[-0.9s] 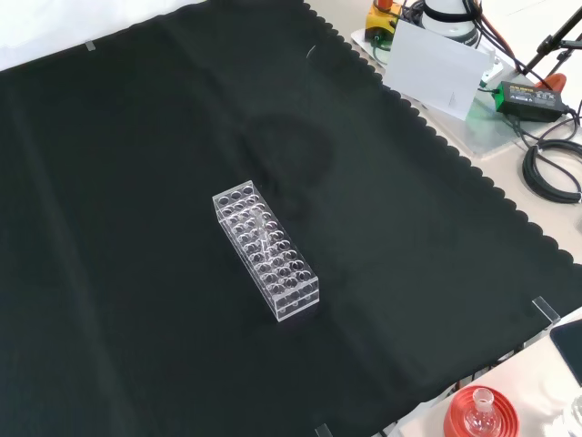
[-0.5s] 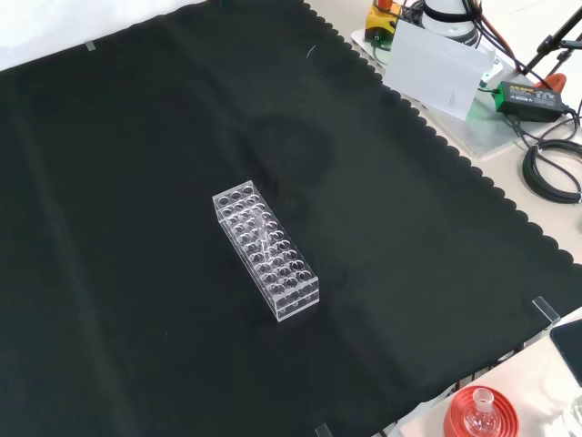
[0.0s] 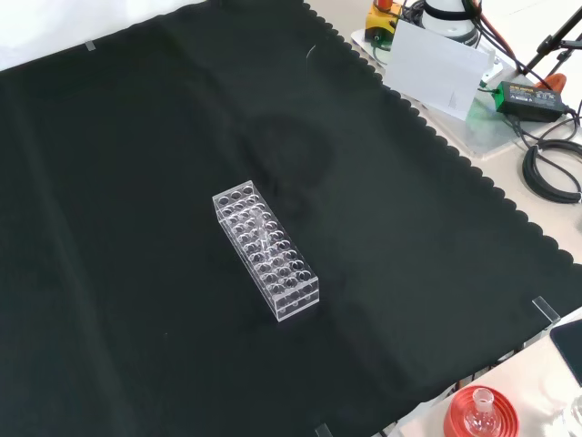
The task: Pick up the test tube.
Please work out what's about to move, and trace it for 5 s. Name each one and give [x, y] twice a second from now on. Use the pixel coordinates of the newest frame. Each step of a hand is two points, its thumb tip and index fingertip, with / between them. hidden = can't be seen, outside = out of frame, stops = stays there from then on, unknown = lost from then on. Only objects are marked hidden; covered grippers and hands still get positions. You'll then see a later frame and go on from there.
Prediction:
white five-fingered robot hand: outside outside outside outside [254, 41]/[202, 36] [260, 95]/[210, 96] [267, 134]/[219, 140] [276, 171]/[232, 184] [283, 201]/[242, 219] [282, 205]/[244, 224] [281, 209]/[246, 228]

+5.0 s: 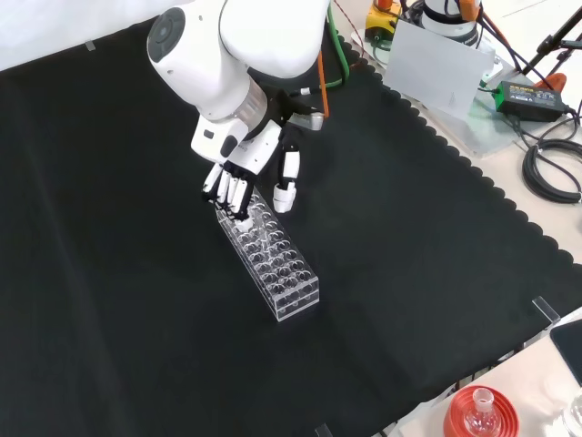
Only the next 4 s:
clear glass test tube: [264, 237] [265, 237] [267, 237] [266, 237] [265, 237] [265, 237] [264, 235] [260, 229] [253, 214]
white five-fingered robot hand: [281, 209]/[246, 228] [283, 213]/[253, 230] [283, 217]/[260, 232] [276, 219]/[258, 233] [271, 222]/[256, 229] [272, 224]/[256, 231] [271, 222]/[256, 229] [268, 215]/[252, 222] [262, 198]/[245, 205]

